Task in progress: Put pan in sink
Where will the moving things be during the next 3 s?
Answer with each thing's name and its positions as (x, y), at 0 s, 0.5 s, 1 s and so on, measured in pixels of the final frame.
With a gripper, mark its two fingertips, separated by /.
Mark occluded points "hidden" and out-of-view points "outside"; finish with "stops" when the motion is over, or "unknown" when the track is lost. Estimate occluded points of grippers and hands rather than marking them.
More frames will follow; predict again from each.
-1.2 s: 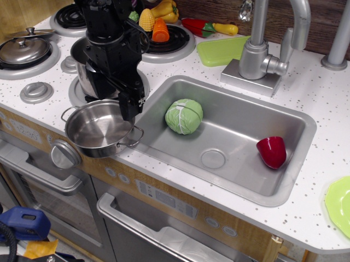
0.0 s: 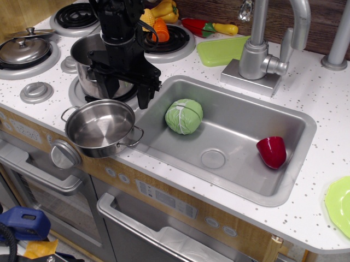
shallow steel pan: (101, 129) (100, 129) (100, 130) (103, 129) (110, 127) (148, 109) (180, 126)
black robot gripper: (110, 98)/(143, 108) (106, 111)/(140, 119) (107, 122)/(139, 129) (120, 128)/(143, 134) (136, 134)/(147, 140) (177, 116)/(186, 122) (206, 134)/(214, 140)

